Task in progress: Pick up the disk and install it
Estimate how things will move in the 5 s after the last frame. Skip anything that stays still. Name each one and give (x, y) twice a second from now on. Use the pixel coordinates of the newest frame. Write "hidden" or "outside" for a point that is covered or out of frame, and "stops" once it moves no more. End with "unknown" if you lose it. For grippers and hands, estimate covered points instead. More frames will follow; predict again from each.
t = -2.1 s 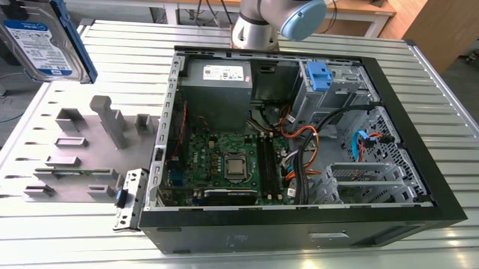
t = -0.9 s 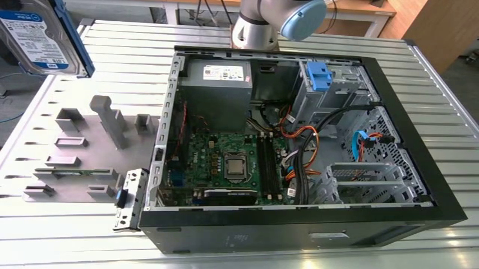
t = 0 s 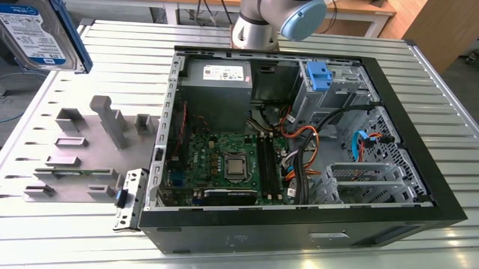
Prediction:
hard disk in blue caddy: (34, 26) (32, 23) (31, 20) (29, 17) (28, 16) (27, 14) (26, 13) (25, 12) (25, 11) (27, 10) (30, 10)

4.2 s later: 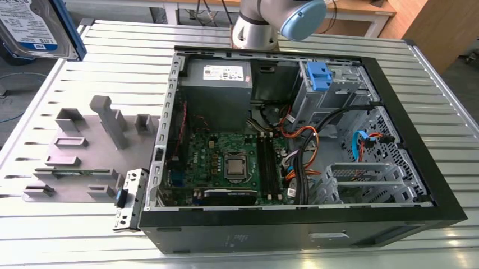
hard disk in blue caddy: (25, 10) (28, 10) (31, 10) (34, 10) (36, 10) (37, 10) (39, 10) (41, 11) (43, 11) (46, 11) (49, 12)

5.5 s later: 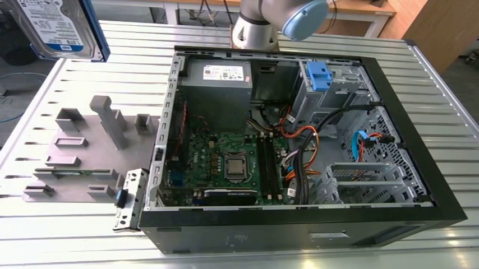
hard disk in blue caddy: (52, 12) (57, 12) (62, 13) (69, 13) (76, 13) (83, 13) (91, 14) (99, 14) (107, 14) (114, 14) (122, 15)

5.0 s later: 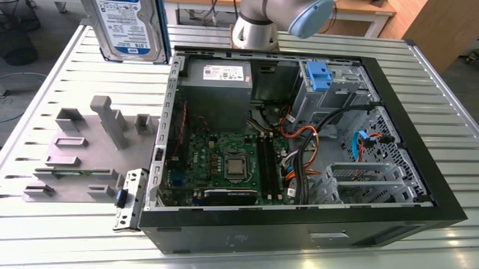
hard disk in blue caddy: (122, 15) (130, 15) (138, 15) (145, 16) (153, 16) (160, 16) (167, 16) (173, 17) (180, 17) (186, 17) (195, 18)

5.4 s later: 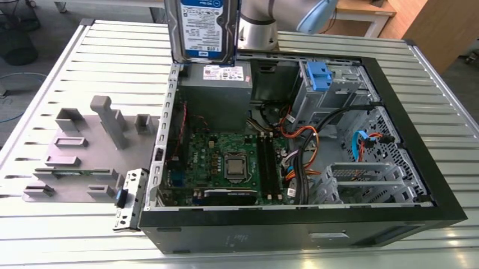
hard disk in blue caddy: (203, 18) (211, 18) (219, 18) (228, 19) (234, 19) (240, 19) (246, 19) (251, 20) (256, 20) (260, 20) (264, 20)

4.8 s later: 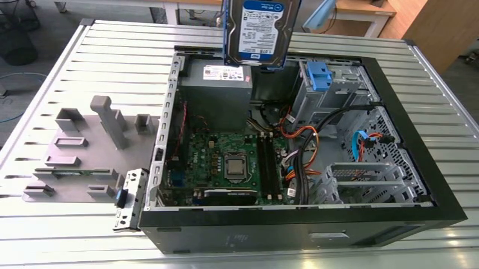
hard disk in blue caddy: (263, 20) (266, 21) (269, 21) (269, 21) (270, 21) (273, 21) (273, 21) (274, 22) (274, 23) stops

